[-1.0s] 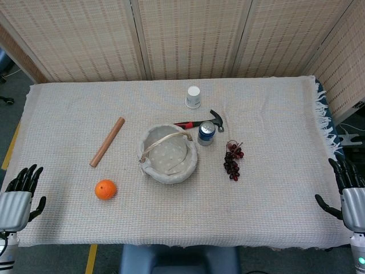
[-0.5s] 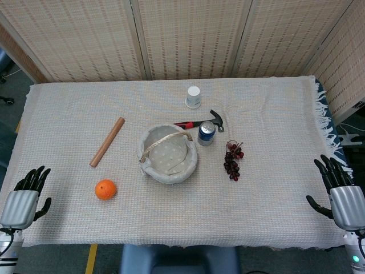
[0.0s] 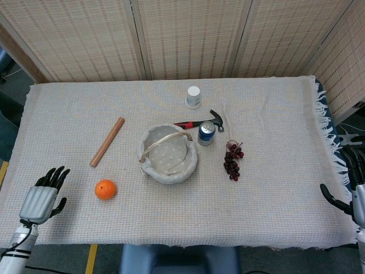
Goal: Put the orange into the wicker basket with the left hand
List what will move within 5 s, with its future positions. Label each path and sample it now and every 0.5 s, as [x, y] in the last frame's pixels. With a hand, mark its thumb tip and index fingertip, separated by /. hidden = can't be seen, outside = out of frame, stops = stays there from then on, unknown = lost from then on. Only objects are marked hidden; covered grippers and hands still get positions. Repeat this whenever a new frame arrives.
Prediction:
orange: [106, 190] [106, 190] [106, 189] [106, 186] [104, 172] [113, 158] [139, 155] [147, 150] [157, 147] [160, 143] [175, 150]
cloth-lined wicker basket: [168, 154] [168, 154] [168, 154] [168, 154] [168, 154] [169, 154] [169, 154] [176, 154] stops
left robot hand: [64, 199]/[69, 170] [92, 202]/[99, 173] [102, 203]/[108, 173] [104, 196]/[110, 170] [102, 182]/[106, 159] [110, 168]/[114, 144] [136, 166]/[140, 140] [143, 159]/[150, 136] [152, 157]/[159, 134] [154, 153]/[162, 126] [140, 150]/[148, 123]
right robot hand: [322, 185]/[341, 150] [327, 183]/[352, 150] [325, 184]/[348, 150] [323, 185]/[344, 150] [322, 185]/[344, 150] [321, 186]/[343, 150] [322, 186]/[344, 150] [322, 186]/[343, 150] [318, 186]/[336, 151] stops

